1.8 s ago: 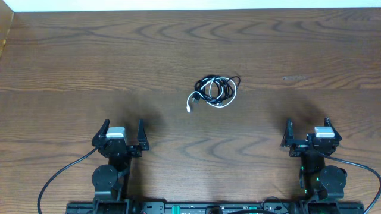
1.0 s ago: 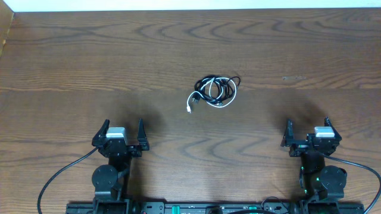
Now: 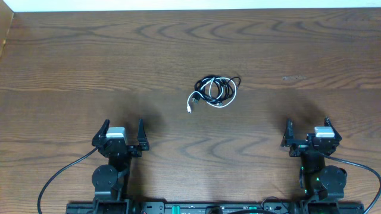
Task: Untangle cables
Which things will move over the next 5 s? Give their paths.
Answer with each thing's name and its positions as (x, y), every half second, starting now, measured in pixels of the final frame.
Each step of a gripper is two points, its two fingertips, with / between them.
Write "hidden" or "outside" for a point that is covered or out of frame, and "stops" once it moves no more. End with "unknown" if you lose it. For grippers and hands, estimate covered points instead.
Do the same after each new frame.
black USB cable: (217, 87) (217, 87) (217, 87) (217, 87) (217, 87) (217, 87) (217, 87) (214, 86) (210, 86) (212, 78) (231, 50)
thin black cable: (214, 90) (214, 90) (214, 90) (214, 90) (214, 90) (214, 90) (214, 90) (212, 89) (208, 89) (210, 83) (231, 62)
white cable: (213, 93) (213, 93) (213, 93) (213, 93) (213, 93) (213, 93) (213, 93) (210, 92) (206, 90) (208, 83) (228, 60)
robot's left gripper: (109, 122)/(140, 121) (109, 122)/(141, 121) (121, 119)/(157, 139) (120, 123)/(155, 134) (139, 113)/(168, 114) (136, 115)/(164, 106) (138, 104)/(166, 96) (139, 101)/(166, 93) (139, 106)/(166, 98) (140, 109)/(167, 98) (142, 108)/(168, 97)
robot's right gripper: (289, 120)/(324, 119) (277, 121)/(309, 113) (272, 140)/(302, 114) (273, 128)/(303, 106) (255, 108)/(278, 105) (233, 100)/(257, 102) (220, 84)/(245, 90) (217, 85)/(234, 90) (224, 86)/(224, 87) (219, 65)/(219, 65) (239, 16)/(239, 16)

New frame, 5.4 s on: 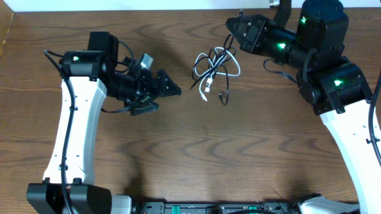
black USB cable: (219, 56) (223, 55) (213, 55) (220, 53) (234, 52) (232, 57) (230, 63) (231, 61) (231, 59) (228, 43) (234, 53)
thin black cable: (215, 72) (224, 73) (213, 77) (220, 77) (233, 76) (229, 82) (226, 90) (229, 99) (232, 107) (243, 107) (244, 112)
white cable: (214, 68) (223, 71) (211, 75) (218, 74) (230, 73) (227, 79) (224, 89) (221, 95) (218, 102) (227, 90) (238, 93)
robot's left gripper: (157, 106)/(179, 93) (188, 92)/(210, 77) (181, 86)/(206, 70) (184, 88)/(197, 81) (178, 88)/(198, 80) (192, 86)/(211, 84) (193, 81)/(211, 80) (196, 79)/(201, 79) (188, 73)/(191, 72) (183, 74)/(193, 68) (186, 72)/(196, 66)
robot's right gripper: (228, 22)/(228, 22) (221, 27)/(221, 27) (213, 24)/(213, 24) (225, 20)/(225, 20) (244, 21)/(244, 21) (242, 23)/(242, 23) (241, 27)/(241, 27) (242, 23)/(242, 23) (246, 8)/(246, 8) outside (242, 6)/(242, 6)

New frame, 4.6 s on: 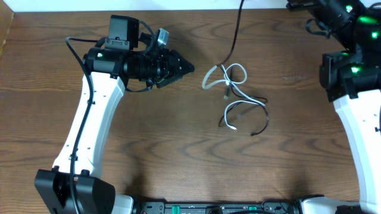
black USB cable: (233, 48) (234, 54) (234, 55) (231, 48) (229, 40) (204, 46) (172, 58) (187, 66) (201, 74) (195, 81) (196, 82)
white cable: (230, 90) (240, 94) (243, 96) (242, 96) (241, 95) (239, 95) (237, 94) (237, 92) stops
robot's left gripper: (183, 75)/(193, 68) (190, 68)/(199, 62) (207, 70)/(218, 75) (215, 53)/(227, 62) (220, 52)/(228, 58) (223, 35)/(223, 35) (209, 3)/(210, 3) (206, 15)/(207, 15) (213, 29)/(213, 29) (219, 39)/(219, 38) (219, 40)/(219, 39)
robot's right gripper: outside (244, 10)/(244, 10) (246, 7)/(246, 7) outside outside (257, 11)/(257, 11) (265, 26)/(269, 43) (253, 22)/(267, 40) (210, 53)/(231, 36) (207, 40)/(227, 24) (209, 32)/(209, 31)

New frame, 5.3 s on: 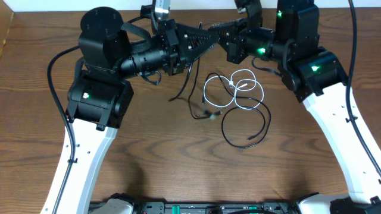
black USB cable: (192, 80) (196, 86) (193, 93) (199, 90) (209, 79) (220, 68) (217, 64) (210, 80) (207, 81) (206, 79) (199, 94)
robot's left gripper: (217, 37)/(218, 37) (217, 38)/(217, 37) (223, 43)/(223, 42) (192, 30)/(199, 19) (147, 55)/(167, 38) (142, 65)/(166, 50) (171, 55)/(190, 61) (189, 56)/(200, 65) (194, 61)/(203, 68) (197, 63)/(198, 64) (198, 32)/(199, 32)
robot's right gripper: (209, 30)/(209, 30) (199, 54)/(211, 36) (201, 40)/(201, 40) (209, 37)/(209, 37) (223, 24)/(223, 24) (236, 38)/(236, 38) (217, 37)/(217, 37) (206, 42)/(206, 42) (201, 44)/(201, 44) (200, 46)/(200, 46) (202, 44)/(211, 59)

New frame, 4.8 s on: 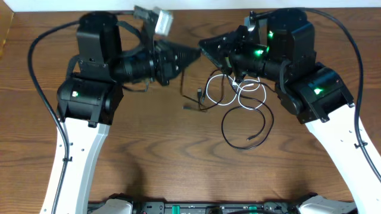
black USB cable: (206, 77) (188, 120) (189, 120) (189, 120) (189, 120) (189, 120) (187, 104) (175, 73) (168, 58) (175, 24) (155, 27)
robot's left gripper: (198, 53)/(199, 53) (178, 20)/(179, 21) (141, 80)/(167, 75) (138, 101)/(165, 98) (150, 106)/(172, 106) (159, 112)/(172, 113) (165, 100)/(166, 100) (154, 24)/(156, 24) outside outside outside
robot's right gripper: (200, 45)/(201, 48) (235, 36)/(248, 57) (243, 40)/(263, 65) (271, 46)/(295, 71) (332, 60)/(358, 87) (330, 59)/(356, 87) (329, 59)/(355, 86) (329, 58)/(355, 86) (327, 60)/(352, 87) (319, 61)/(344, 86) (309, 64)/(335, 87)

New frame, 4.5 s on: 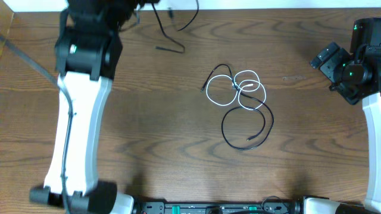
black USB cable: (175, 24) (155, 27) (135, 31) (127, 32) (127, 32) (126, 32) (113, 31) (104, 31) stops
robot's left gripper: outside outside (22, 25)/(46, 9) (41, 48)/(64, 33) (140, 34)/(141, 34) (151, 44)/(152, 43) (131, 41)/(132, 41) (62, 59)/(68, 56) (108, 24)/(125, 13) (187, 78)/(213, 69) (217, 79)/(242, 69)
robot's right gripper: (319, 61)/(344, 86) (309, 64)/(335, 87) (307, 74)/(334, 97) (304, 75)/(331, 97) (295, 76)/(324, 96) (290, 80)/(320, 98) (290, 85)/(321, 104) (290, 87)/(321, 106) (296, 77)/(327, 96) (318, 77)/(346, 100) (312, 79)/(340, 102)

